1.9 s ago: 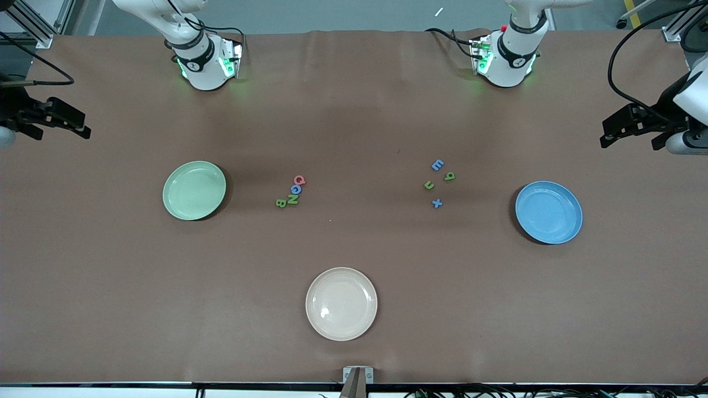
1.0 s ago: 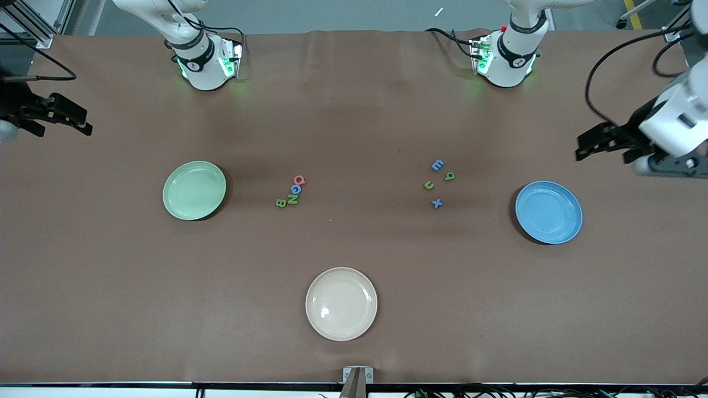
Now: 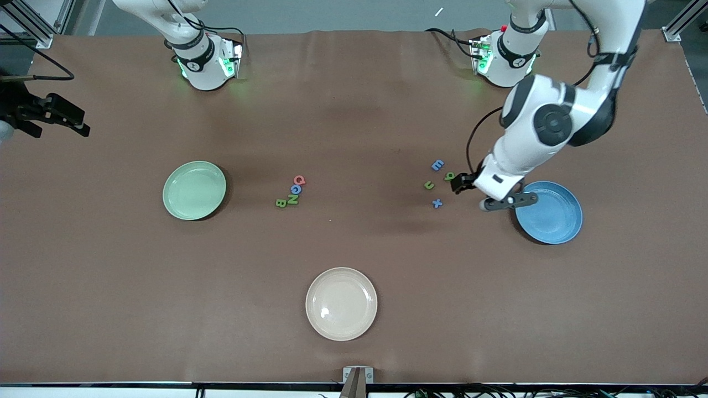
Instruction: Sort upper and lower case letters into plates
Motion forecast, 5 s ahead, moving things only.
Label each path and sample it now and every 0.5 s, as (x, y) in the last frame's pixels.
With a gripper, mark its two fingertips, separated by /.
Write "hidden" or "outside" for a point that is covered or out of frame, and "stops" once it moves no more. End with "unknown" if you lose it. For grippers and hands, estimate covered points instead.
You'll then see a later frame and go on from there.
robot's left gripper: (456, 192)/(487, 187) (426, 199)/(453, 191) (421, 205)/(446, 197) (423, 205)/(444, 199) (425, 206)/(442, 200) (429, 206)/(437, 203) (433, 210)/(441, 208) (460, 205)/(469, 203) (508, 203)/(517, 203) (547, 205)/(556, 206) (556, 212)/(565, 213)
robot's right gripper: (43, 134)/(87, 133) (63, 160)/(104, 159) (98, 181)/(134, 185) (160, 192)/(191, 205) (222, 188)/(246, 205) (252, 192)/(272, 210) (266, 196)/(284, 212) (274, 198)/(287, 209) (278, 201)/(285, 208) (254, 199)/(263, 205) (205, 184)/(215, 189)

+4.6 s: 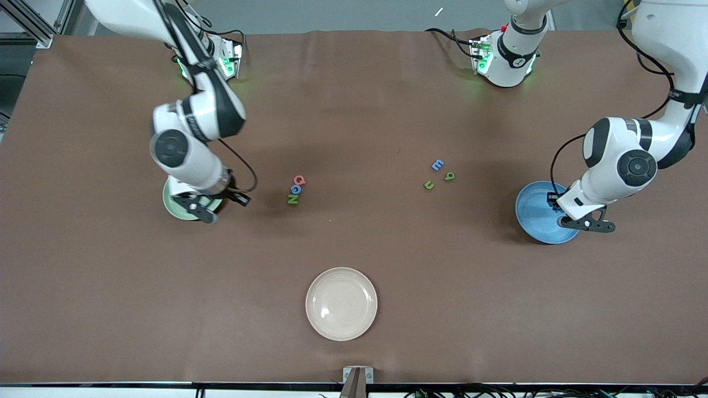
robot's left gripper: (554, 208)/(563, 209) (556, 212)/(565, 214) (549, 206)/(573, 210) (507, 189)/(539, 193) (455, 182)/(484, 183) (435, 173)/(463, 173) (436, 177)/(463, 174) (438, 182)/(464, 177) (438, 180)/(459, 176) (440, 179)/(455, 176) (442, 179)/(452, 177)
robot's right gripper: (236, 196)/(246, 202) (197, 181)/(207, 185) (193, 175)/(202, 179) (195, 175)/(204, 179) (188, 173)/(208, 181) (198, 176)/(226, 184) (246, 178)/(275, 186) (274, 197)/(301, 205) (279, 201)/(304, 206) (284, 200)/(302, 204) (287, 201)/(297, 203)

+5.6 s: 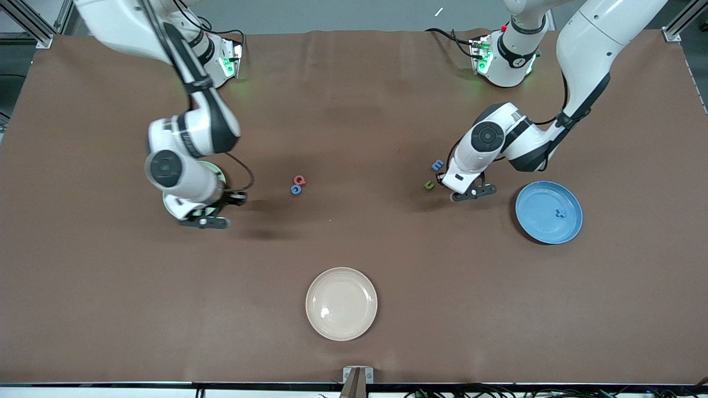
robot's left gripper: (447, 184)/(457, 182) (472, 196)/(483, 194) (514, 200)/(525, 200) (539, 199)/(551, 201) (552, 200)/(564, 201) (551, 205)/(562, 207) (548, 204)/(566, 207) (544, 201)/(575, 206) (522, 182)/(555, 185) (476, 168)/(509, 169) (436, 163)/(468, 164)
robot's right gripper: (227, 202)/(238, 203) (179, 194)/(189, 193) (176, 189)/(186, 187) (182, 187)/(193, 184) (179, 186)/(206, 182) (230, 180)/(258, 181) (278, 177)/(306, 183) (288, 184)/(314, 190) (293, 186)/(309, 190) (293, 188)/(305, 191) (291, 190)/(301, 193)

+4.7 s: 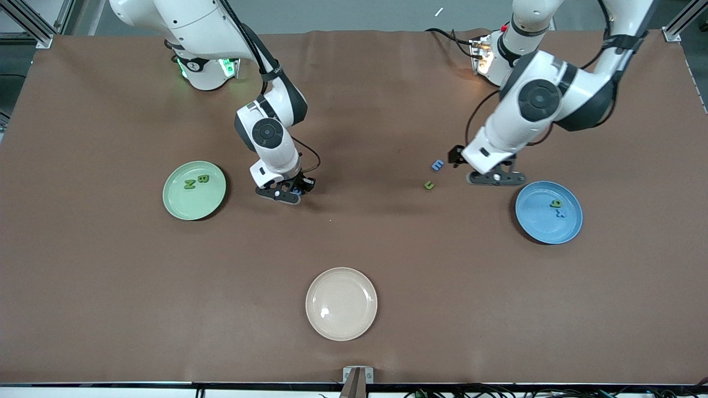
blue letter G: (295, 189) (289, 195) hidden hidden hidden hidden hidden hidden (207, 191) stops
robot's left gripper: (457, 166)/(489, 167) (431, 163)/(463, 165) (429, 173)/(460, 172) (417, 177)/(446, 176) (416, 180)/(442, 179) (421, 181)/(441, 180) (420, 183)/(436, 182) (422, 185)/(433, 185) (424, 188)/(433, 187) (444, 205)/(455, 204) (494, 206)/(505, 207)
robot's right gripper: (294, 189)/(304, 191) (281, 192)/(291, 195) (235, 191)/(247, 193) (202, 190)/(213, 191) (196, 190)/(207, 190) (199, 189)/(210, 189) (194, 186)/(220, 186) (246, 178)/(273, 181) (279, 175)/(305, 180) (290, 173)/(315, 178) (287, 176)/(313, 178)

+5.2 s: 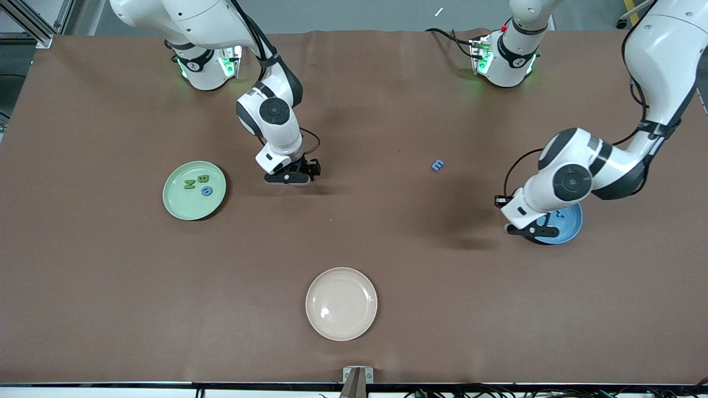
robot's left gripper: (505, 207)/(516, 207) (533, 209)/(543, 210) (539, 216)/(550, 218) (537, 219)/(548, 221) (533, 216)/(555, 221) (510, 201)/(540, 209) (480, 183)/(509, 194) (442, 162)/(465, 179) (436, 150)/(457, 169) (426, 151)/(444, 166) (425, 156)/(439, 167)
robot's right gripper: (286, 178)/(312, 179) (284, 183)/(308, 182) (288, 184)/(306, 183) (291, 185)/(301, 184) (282, 191)/(292, 190) (242, 203)/(253, 202) (186, 205)/(197, 202) (179, 197)/(189, 195) (184, 196)/(194, 194) (176, 199)/(199, 194) (166, 199)/(195, 193)

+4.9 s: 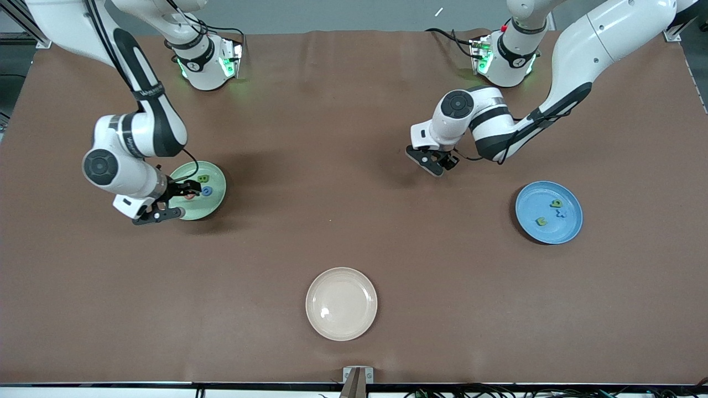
robot's left gripper: (425, 156)/(439, 167) (428, 160)/(443, 170) (431, 162)/(443, 171) (432, 164)/(440, 169) (433, 164)/(439, 169) (440, 172)/(447, 176) (468, 185)/(475, 189) (511, 190)/(519, 195) (532, 193)/(540, 198) (541, 197)/(548, 202) (539, 198)/(547, 204)
robot's right gripper: (168, 199)/(197, 193) (140, 188)/(173, 183) (85, 180)/(123, 176) (75, 182)/(115, 179) (77, 177)/(117, 175) (81, 177)/(121, 175) (70, 181)/(112, 179) (70, 184)/(112, 182) (79, 179)/(119, 177) (72, 163)/(113, 160) (67, 146)/(109, 144)

